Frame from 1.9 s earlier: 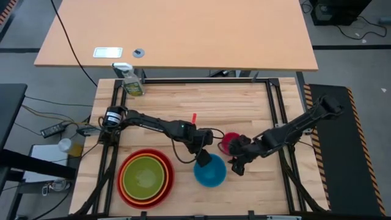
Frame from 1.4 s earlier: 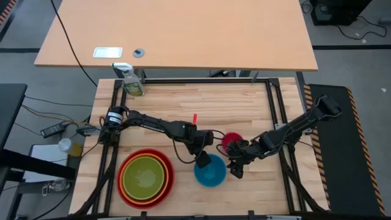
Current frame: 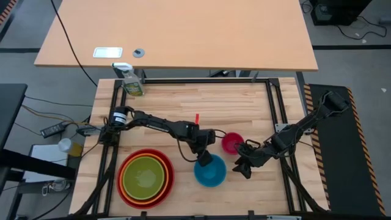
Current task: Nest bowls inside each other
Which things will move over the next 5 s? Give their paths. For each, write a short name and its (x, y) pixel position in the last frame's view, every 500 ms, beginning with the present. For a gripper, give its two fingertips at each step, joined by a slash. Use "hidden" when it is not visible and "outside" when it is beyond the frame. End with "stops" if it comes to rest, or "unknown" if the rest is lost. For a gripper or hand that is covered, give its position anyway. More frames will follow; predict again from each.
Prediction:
blue bowl: (210, 170) (210, 170) (209, 171) (205, 166) (180, 167) (156, 167) (148, 172) (144, 176) stops
robot's left gripper: (204, 154)/(206, 159) (204, 157)/(205, 159) (204, 159)/(204, 159) (200, 154)/(200, 154) (186, 148)/(186, 148) (157, 149)/(157, 149) (147, 160)/(147, 161) (145, 161)/(145, 162) (143, 159)/(143, 166) (145, 153)/(145, 163) (162, 148)/(163, 155)
robot's right gripper: (233, 170)/(235, 164) (233, 169)/(235, 163) (233, 169)/(235, 163) (232, 164)/(233, 158) (225, 155)/(226, 150) (223, 152)/(224, 146) (222, 150)/(223, 144) (222, 150)/(223, 144) (222, 149)/(223, 143) (226, 140)/(228, 134) (230, 136)/(233, 129)

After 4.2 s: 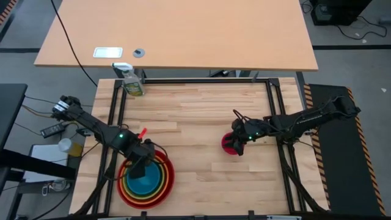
small pink bowl: (233, 143) (233, 143) (233, 143) (233, 143) (233, 143) (233, 143) (233, 143) (227, 142) (207, 143) (182, 146) (161, 154)
robot's left gripper: (141, 157)/(142, 167) (151, 149)/(152, 157) (165, 142)/(166, 149) (168, 133)/(169, 139) (170, 138)/(171, 145) (182, 134)/(182, 141) (168, 142)/(169, 149) (161, 129)/(164, 134) (153, 133)/(155, 138) (140, 139)/(143, 143) (134, 135)/(135, 140)
robot's right gripper: (222, 145)/(223, 140) (229, 138)/(232, 132) (231, 134)/(234, 127) (234, 139)/(237, 133) (235, 138)/(237, 135) (235, 138)/(236, 136) (234, 137)/(234, 137) (229, 138)/(229, 137) (207, 137)/(207, 137) (181, 139)/(181, 138) (157, 146)/(157, 145)

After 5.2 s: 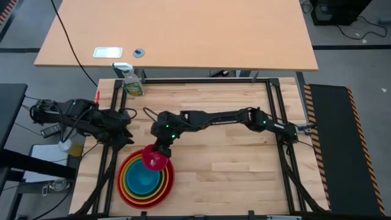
small pink bowl: (155, 158) (153, 167) (155, 166) (155, 164) (154, 164) (153, 166) (152, 167) (149, 177) (144, 179) (147, 176) (148, 175)
robot's left gripper: (133, 137)/(134, 143) (139, 116)/(140, 123) (139, 140)/(142, 145) (134, 161)/(138, 167) (139, 163)/(145, 167) (141, 163)/(147, 167) (142, 165)/(143, 166) (139, 171)/(140, 171) (137, 171)/(137, 171) (142, 169)/(142, 170) (139, 167)/(144, 172)
robot's right gripper: (152, 151)/(152, 150) (149, 159)/(149, 159) (153, 156)/(153, 156) (154, 154)/(154, 153) (153, 154)/(153, 154) (152, 155)/(152, 155) (150, 158)/(150, 157) (152, 168)/(151, 161) (160, 151)/(159, 143) (166, 147)/(164, 139) (165, 145)/(164, 136)

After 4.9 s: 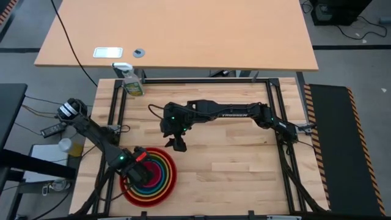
robot's left gripper: (140, 167)/(144, 171) (143, 152)/(148, 157) (133, 113)/(136, 115) (129, 97)/(132, 99) (122, 87)/(127, 88) (132, 94)/(135, 95) (165, 102)/(166, 107) (159, 107)/(161, 111) (150, 111)/(152, 114) (153, 117)/(154, 119) (153, 117)/(154, 119)
robot's right gripper: (166, 146)/(164, 138) (167, 132)/(166, 125) (178, 124)/(178, 118) (204, 119)/(204, 114) (228, 108)/(228, 104) (240, 103)/(240, 100) (244, 99)/(243, 96) (243, 104)/(242, 102) (249, 100)/(248, 99) stops

